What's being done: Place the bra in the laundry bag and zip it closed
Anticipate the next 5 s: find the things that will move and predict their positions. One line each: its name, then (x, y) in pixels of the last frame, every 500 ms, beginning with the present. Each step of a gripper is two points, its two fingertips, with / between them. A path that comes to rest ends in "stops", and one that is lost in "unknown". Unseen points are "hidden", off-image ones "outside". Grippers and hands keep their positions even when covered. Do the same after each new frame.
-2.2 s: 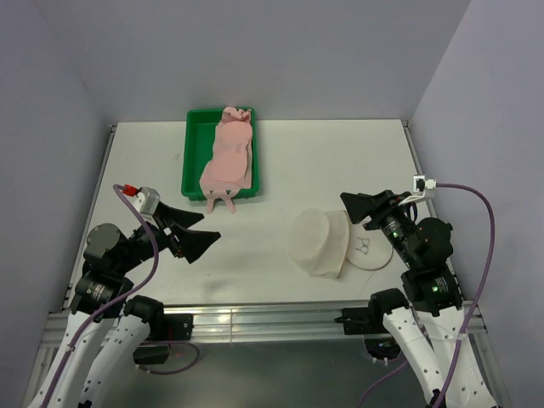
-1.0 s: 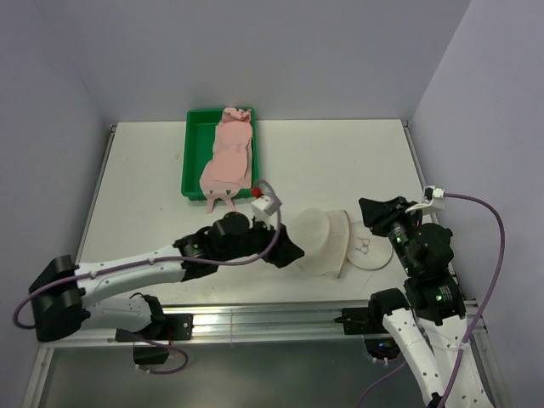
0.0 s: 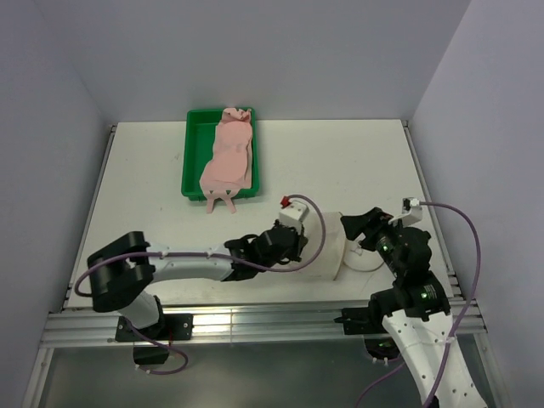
white mesh laundry bag: (333, 245) (316, 247) (302, 250) (294, 253) (291, 251) stops
robot's left gripper: (306, 239)/(306, 239) (271, 238)/(271, 238) (249, 248)/(254, 248) (227, 254)/(240, 253) (231, 248)/(249, 249) (218, 185)/(237, 181) (209, 154)/(223, 146) (199, 152)/(216, 145) (209, 158)/(225, 152) (227, 151)/(228, 150) (225, 140)/(225, 140)
robot's right gripper: (343, 217)/(360, 224) (314, 236)/(326, 240) (285, 232)/(286, 232) (253, 238)/(258, 237) (239, 230)/(266, 224) (292, 219)/(301, 218) (297, 232)/(304, 231) (291, 238)/(298, 236) (292, 237)/(299, 235) (292, 237)/(299, 235) (287, 233)/(296, 231)

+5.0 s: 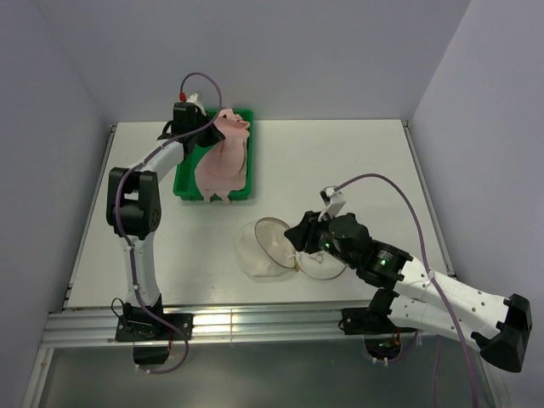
pink bra: (224, 157) (222, 159) (219, 154) (218, 163) (227, 183) (230, 193) (233, 195) (232, 198) (233, 201) (235, 196) (243, 199)
robot's left gripper: (224, 138)/(224, 138) (222, 129)/(222, 129) (214, 111)/(214, 111) (210, 120)/(210, 120) (227, 152)/(227, 152) (232, 158)/(232, 158) (232, 159)/(232, 159) (234, 160)/(234, 160) (233, 161)/(233, 161) (227, 159)/(232, 161) (193, 180)/(214, 186)
robot's right gripper: (286, 232)/(295, 230) (261, 205)/(279, 203) (245, 169)/(266, 166) (242, 160)/(264, 157) (261, 172)/(278, 176) (259, 177)/(278, 172) (255, 172)/(274, 146) (238, 193)/(254, 166) (238, 184)/(255, 161) (245, 173)/(245, 172) (255, 176)/(256, 175)

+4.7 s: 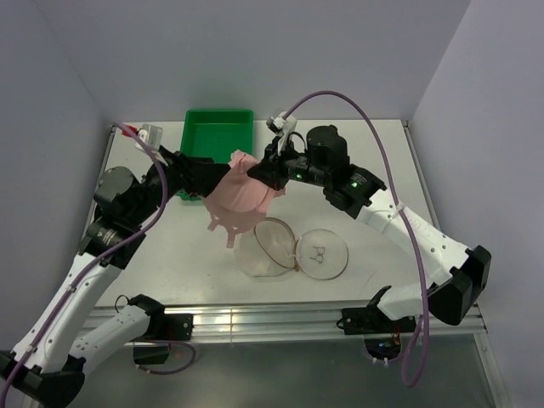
pink bra: (241, 196) (243, 201) (244, 200) (245, 202) (203, 213) (214, 192) (229, 188) (227, 201) (232, 199) (233, 213) (238, 210)
robot's left gripper: (211, 160)/(228, 165) (202, 192)/(222, 199) (222, 207)/(225, 210) (225, 211)/(226, 211) (216, 177)/(216, 177) (219, 154)/(219, 154) (225, 157)/(225, 158) (230, 170)/(230, 170) (213, 171)/(224, 181) (189, 193)/(209, 214) (215, 214)/(225, 239)
robot's right gripper: (249, 171)/(250, 170) (255, 175)/(256, 174) (254, 175)/(255, 174) (254, 178)/(257, 175) (251, 175)/(269, 154) (263, 192)/(278, 154) (243, 196)/(258, 162) (237, 191)/(246, 165) (241, 186)/(241, 186) (253, 192)/(253, 192) (258, 191)/(258, 191)

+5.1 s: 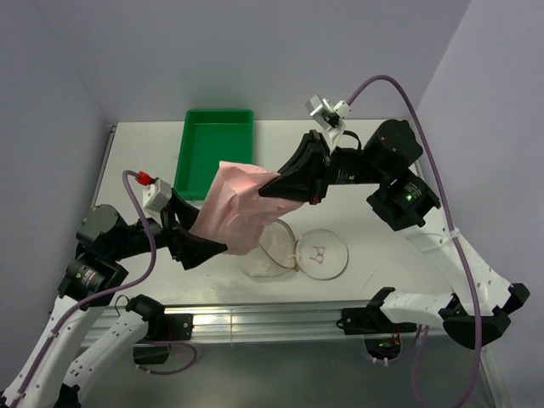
pink bra: (240, 207) (234, 216) (224, 221) (226, 243) (225, 246) (222, 254) (225, 250) (220, 252) (223, 245) (230, 256) (233, 253)
robot's left gripper: (219, 220)/(226, 244) (226, 229)/(227, 238) (223, 246)/(223, 246) (224, 248)/(224, 248) (230, 241)/(230, 241) (235, 244)/(235, 244) (234, 243)/(234, 243) (232, 245)/(232, 245) (216, 226)/(222, 256) (201, 220)/(215, 249) (225, 232)/(227, 262)
robot's right gripper: (260, 188)/(260, 188) (257, 188)/(257, 188) (246, 167)/(251, 157) (268, 173)/(279, 154) (257, 232)/(257, 195) (240, 241)/(239, 205) (249, 262)/(242, 227) (243, 244)/(242, 235) (242, 236)/(242, 234) (252, 244)/(252, 243) (250, 244)/(250, 243)

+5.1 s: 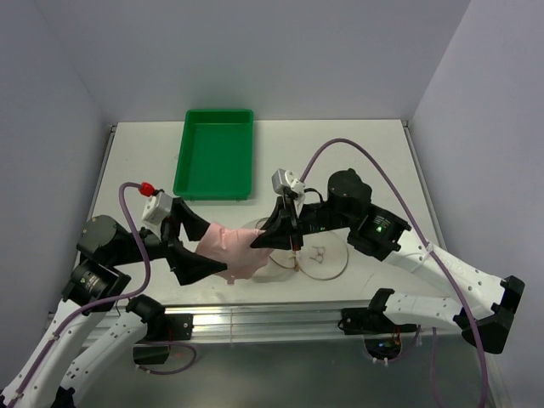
pink bra: (234, 251) (236, 257) (241, 255) (252, 241) (281, 219) (302, 211) (295, 227) (287, 235) (282, 242) (273, 241) (275, 234)
white mesh laundry bag: (290, 250) (290, 250) (290, 250) (290, 250) (290, 250) (290, 250) (290, 250) (288, 248) (282, 245) (275, 240) (279, 235)
robot's left gripper: (226, 233)/(227, 263) (230, 244)/(230, 244) (237, 243)/(237, 244) (243, 227)/(244, 237) (221, 198)/(239, 206) (241, 223)/(259, 224) (259, 228)/(260, 228) (263, 223)/(263, 223) (265, 220)/(265, 220) (271, 222)/(271, 222) (276, 234)/(276, 234)
robot's right gripper: (251, 243)/(250, 242) (257, 255)/(255, 231) (254, 265)/(250, 232) (244, 247)/(244, 246) (286, 211)/(286, 210) (295, 208)/(295, 208) (290, 224)/(290, 223) (283, 230)/(284, 230) (278, 236)/(279, 236) (264, 233)/(265, 233) (275, 219)/(276, 219)

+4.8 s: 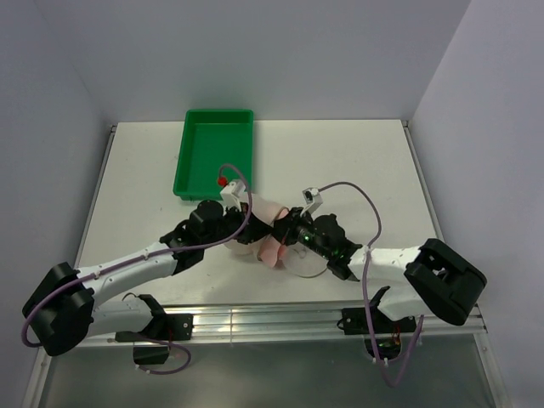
pink bra: (267, 235) (286, 234) (283, 248) (269, 256) (264, 256) (264, 256) (262, 257) (276, 247) (288, 239) (285, 237) (270, 241)
white mesh laundry bag: (273, 235) (287, 235) (283, 247) (273, 252) (271, 250) (271, 250) (270, 250) (275, 243) (286, 231) (291, 224) (283, 228)
robot's left gripper: (272, 229)/(272, 229) (292, 243)/(292, 243) (282, 237)/(282, 237) (265, 232)/(265, 232) (263, 237)/(263, 237) (263, 237)/(263, 237) (263, 238)/(263, 238) (267, 232)/(267, 232) (267, 231)/(267, 231) (272, 222)/(272, 222) (265, 228)/(265, 228)
robot's right gripper: (265, 225)/(266, 224) (287, 213)/(288, 213) (277, 222)/(301, 223) (276, 224)/(302, 222) (316, 232)/(330, 236) (314, 234)/(324, 238) (319, 235)/(319, 235) (338, 201)/(338, 201) (309, 212)/(309, 212) (315, 196)/(315, 196) (317, 211)/(317, 211)

